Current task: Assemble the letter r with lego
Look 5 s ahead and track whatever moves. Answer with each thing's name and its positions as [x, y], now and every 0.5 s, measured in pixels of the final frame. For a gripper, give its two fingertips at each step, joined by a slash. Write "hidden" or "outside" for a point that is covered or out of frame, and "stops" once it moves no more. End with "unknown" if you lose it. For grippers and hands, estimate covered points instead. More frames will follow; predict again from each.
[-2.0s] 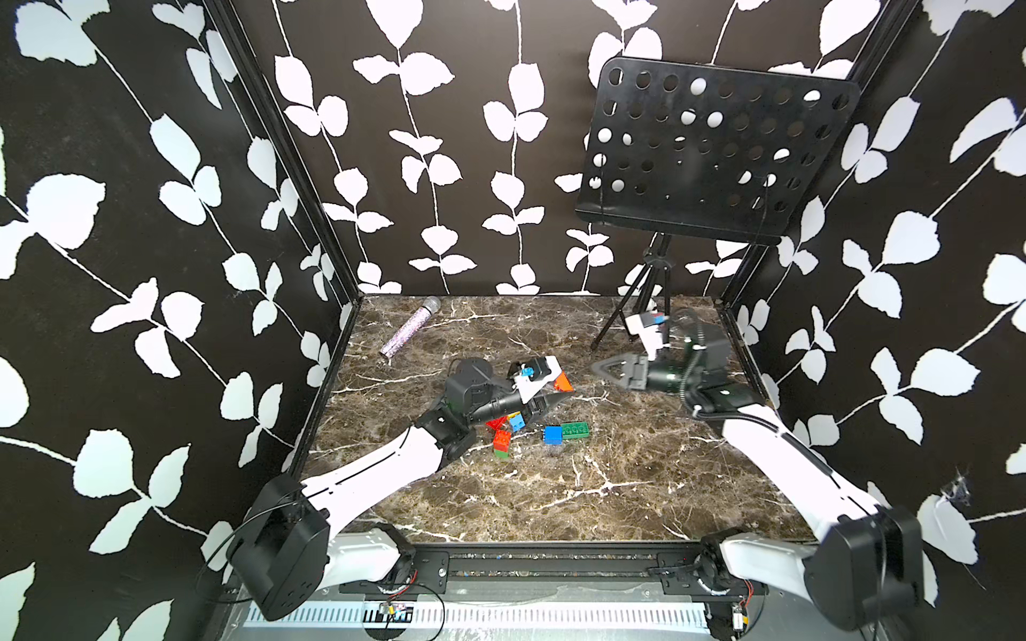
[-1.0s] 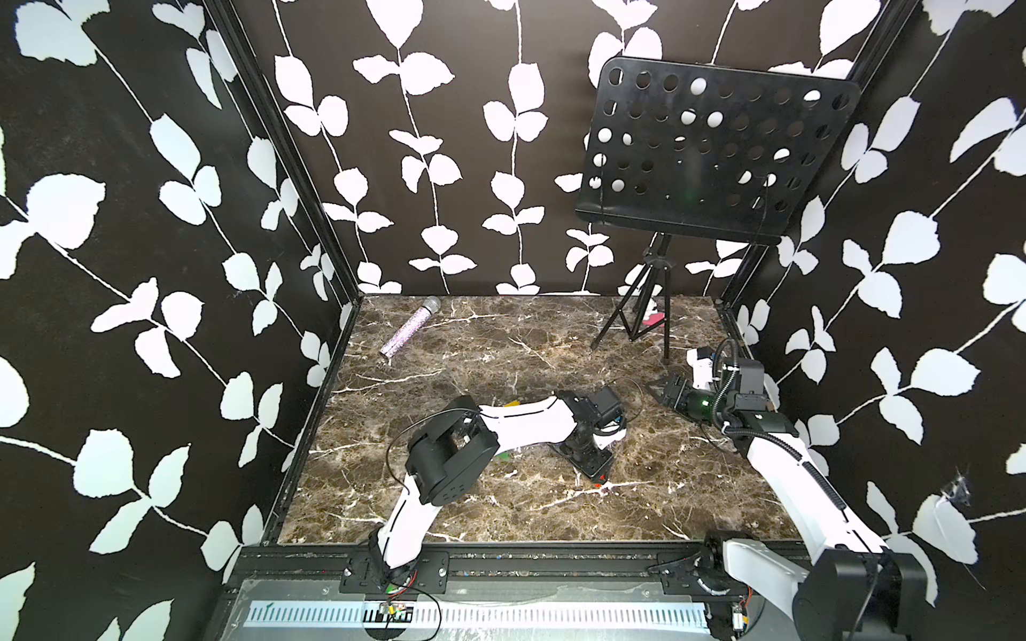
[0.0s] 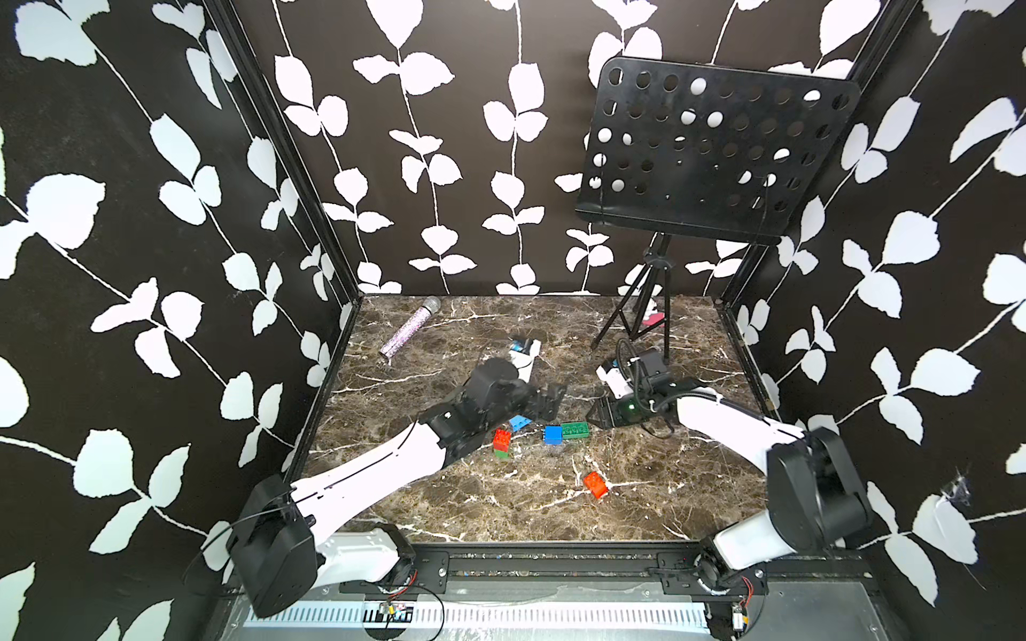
long dark green lego brick: [575, 429] [584, 429] [592, 428] [592, 401] [588, 379] [579, 381] [571, 392] [579, 387] [598, 395] [584, 430] [585, 431]
left gripper: [567, 386]/[553, 383] [563, 391]/[547, 389] [558, 396]/[542, 396] [553, 391]/[539, 396] [571, 410]/[554, 405] [581, 411]/[562, 401] [583, 401]/[566, 391] [585, 392]/[573, 385] [606, 390]/[590, 395] [588, 419]/[571, 419] [563, 393]/[547, 396]
right gripper: [587, 420]/[592, 410] [596, 426]/[596, 416] [604, 433]/[601, 421] [603, 405]/[601, 396] [598, 384]/[598, 375] [588, 385]/[588, 376] [580, 393]/[580, 383] [595, 385]/[596, 374] [640, 374]/[646, 366] [639, 388]/[643, 379] [617, 412]/[618, 399]

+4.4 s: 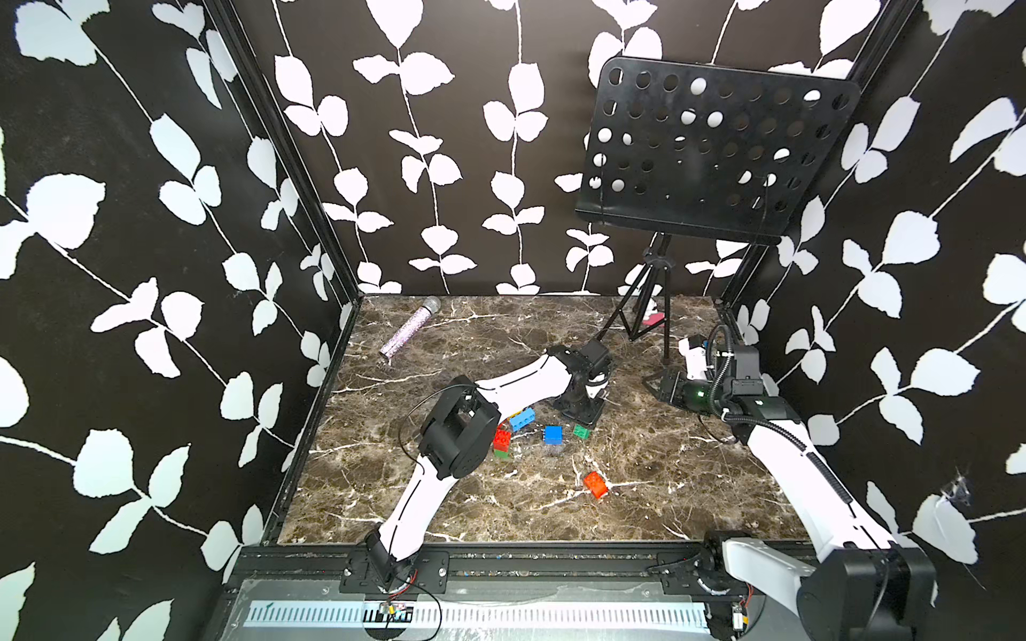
long dark green lego brick: [583, 429] [585, 431] [586, 432] [587, 435] hidden hidden hidden hidden hidden [585, 434] [586, 461]
left gripper: [593, 425]/[575, 423] [568, 399]/[552, 400] [544, 373]/[529, 378] [524, 369]/[512, 377] [521, 377]/[511, 384] [522, 381]/[513, 386] [525, 383]/[516, 387] [527, 383]/[517, 388] [526, 382]/[516, 387] [520, 378]/[510, 384] [518, 376]/[509, 383]
right gripper: [643, 383]/[648, 375] [622, 407]/[623, 395] [600, 431]/[598, 415] [586, 439]/[582, 423] [583, 442]/[579, 426] [583, 444]/[579, 428] [583, 444]/[579, 428] [583, 444]/[579, 428] [583, 444]/[581, 429] [583, 443]/[589, 433] [585, 469]/[594, 461]

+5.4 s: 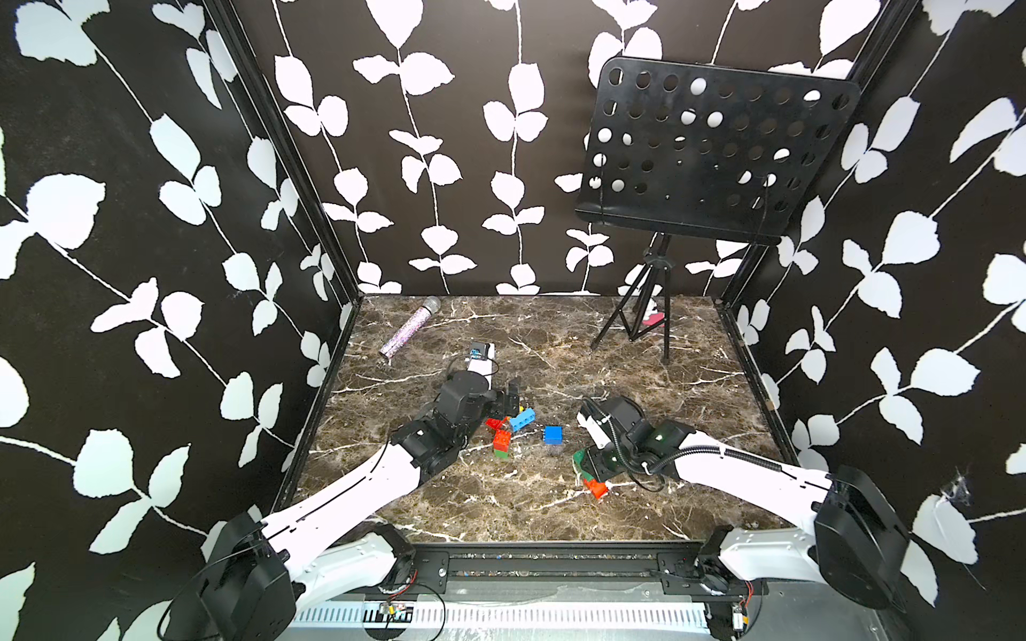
long dark green lego brick: [583, 466] [583, 466] [583, 466] [583, 466] [585, 471] [592, 474] hidden hidden hidden hidden [606, 472]
right gripper: [583, 473]/[593, 465] [583, 474]/[593, 466] [583, 474]/[593, 466] [583, 478]/[593, 470] [585, 484]/[596, 476] [595, 489]/[606, 481] [588, 487]/[601, 481] [590, 487]/[603, 481] [592, 487]/[604, 481] [600, 485]/[612, 481] [604, 483]/[617, 480]

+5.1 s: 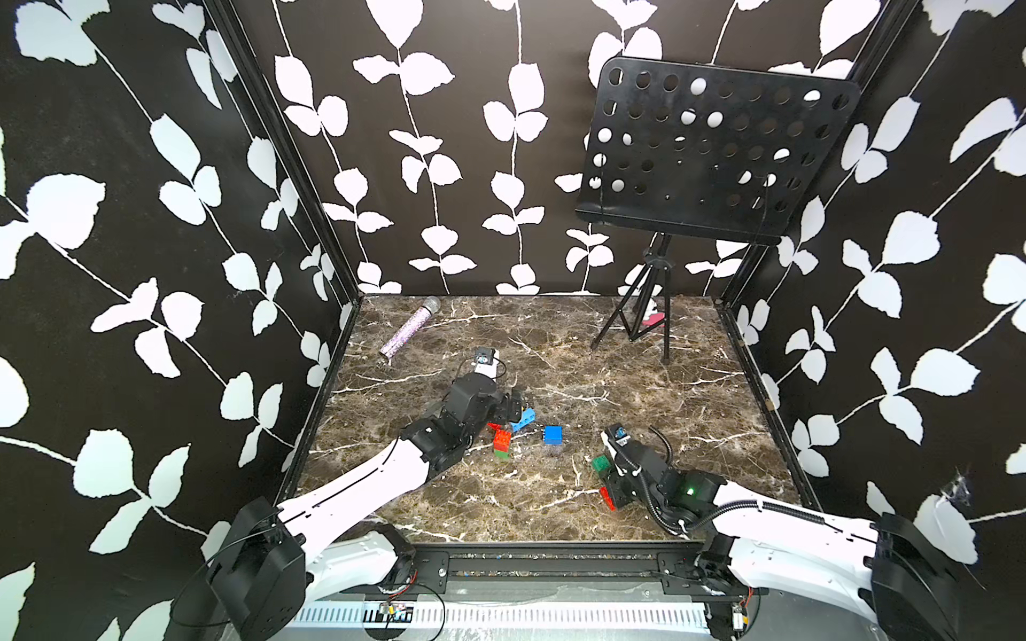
orange-red lego brick: [611, 497] [611, 497] [609, 498] hidden hidden hidden hidden hidden [585, 415] [566, 425] [546, 438]
long dark green lego brick: [606, 471] [606, 473] [603, 474] [601, 477] [597, 479] [602, 484] [606, 432] [604, 425] [589, 407] [555, 407] [529, 424]
left gripper: [519, 386]/[511, 391] [519, 386]/[511, 391] [519, 388]/[511, 392] [519, 388]/[511, 393] [519, 389]/[511, 394] [517, 392]/[508, 397] [516, 393]/[507, 397] [517, 391]/[508, 396] [513, 394]/[502, 393] [494, 391]/[483, 383] [490, 401]/[479, 390]
right gripper: [604, 482]/[617, 479] [604, 484]/[617, 481] [602, 485]/[615, 482] [600, 488]/[613, 485] [596, 491]/[609, 488] [597, 496]/[610, 493] [601, 445]/[614, 442] [598, 436]/[611, 433] [586, 418]/[598, 413] [557, 418]/[566, 410] [532, 432]/[541, 424]

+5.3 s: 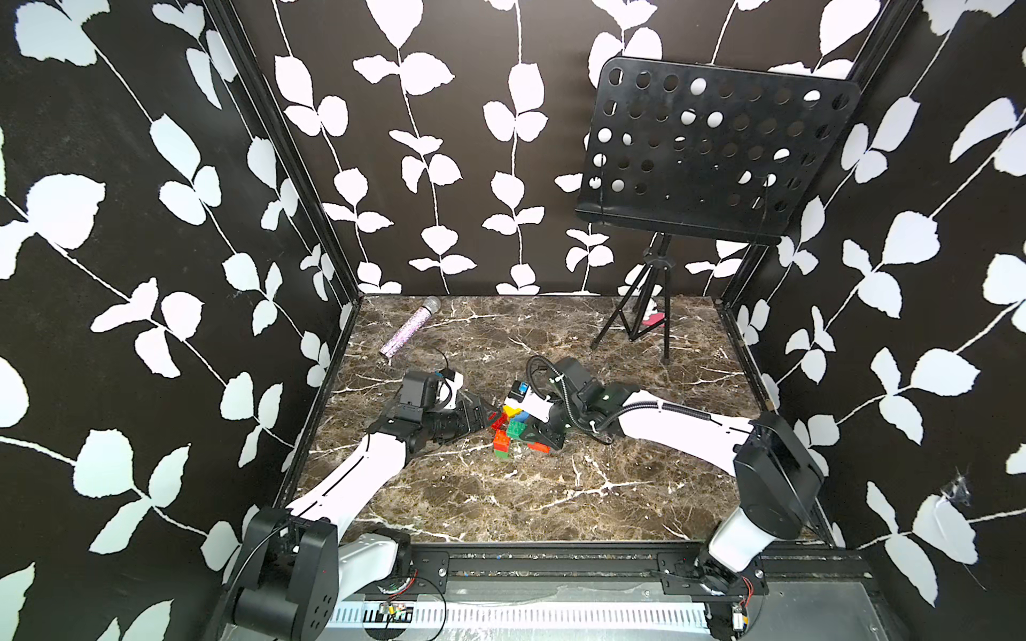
orange-red lego brick: [540, 444] [530, 447] [527, 447] [526, 447] [525, 447] [524, 447] [526, 447] [527, 447] [530, 438] [534, 420] [538, 402]
long dark green lego brick: [521, 431] [513, 434] [510, 436] [508, 436] [507, 436] [507, 436] [508, 436] [510, 436] [512, 425] [517, 406] [522, 386]
orange and green lego stack: [502, 442] [502, 444] [502, 446] [502, 447] [501, 447] [500, 447] [502, 447] [503, 447] [505, 437] [508, 418] [512, 398]
right gripper: [524, 439]/[532, 431] [516, 442]/[524, 434] [513, 442]/[521, 434] [511, 442]/[519, 434] [510, 442]/[518, 434] [510, 442]/[518, 434] [512, 442]/[520, 434] [513, 442]/[521, 434] [515, 432]/[523, 424] [519, 412]/[528, 404] [522, 392]/[532, 384]

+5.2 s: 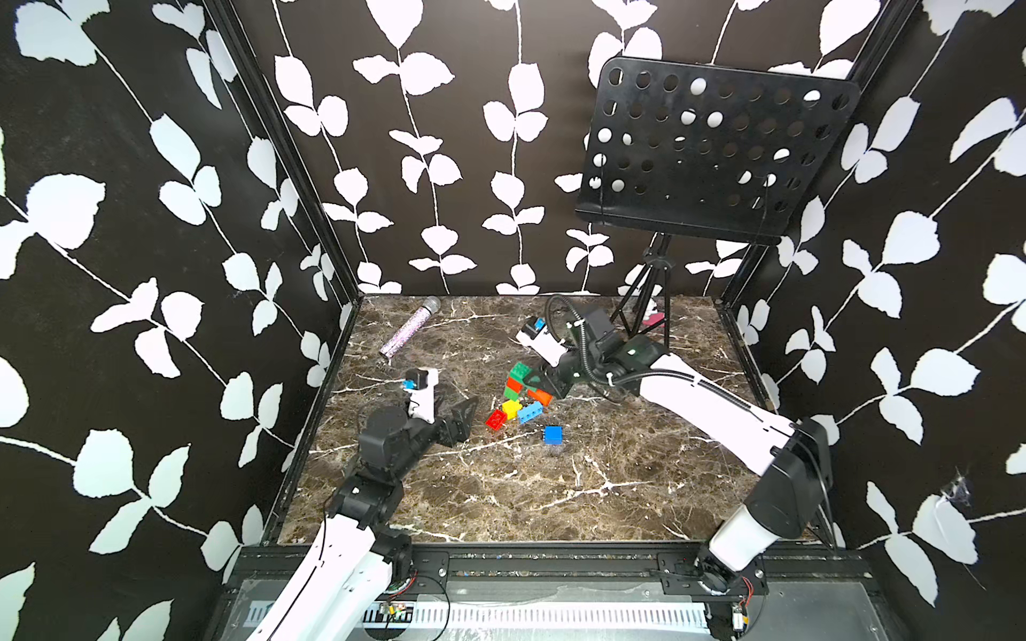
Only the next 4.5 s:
orange-red lego brick: [540, 394] [538, 390] [535, 392] [532, 390] [531, 391] [533, 397] [535, 403] [534, 404] [563, 387] [595, 415]
long dark green lego brick: [524, 377] [523, 371] [520, 372] [519, 372] [518, 373] [520, 379] [521, 384] [522, 383] [553, 366] [588, 394]
left gripper: [478, 401]/[467, 399] [507, 407]/[493, 403] [508, 400]/[493, 392] [506, 399]/[491, 391] [506, 400]/[491, 392] [508, 405]/[493, 397] [508, 410]/[494, 402] [506, 406]/[491, 398] [503, 397]/[489, 389] [502, 396]/[488, 388]
right gripper: [524, 383]/[534, 375] [524, 377]/[534, 369] [522, 379]/[531, 371] [519, 377]/[529, 369] [518, 379]/[528, 370] [520, 385]/[530, 377] [522, 389]/[532, 381] [523, 389]/[532, 381] [553, 373]/[563, 365] [586, 403]/[597, 397]

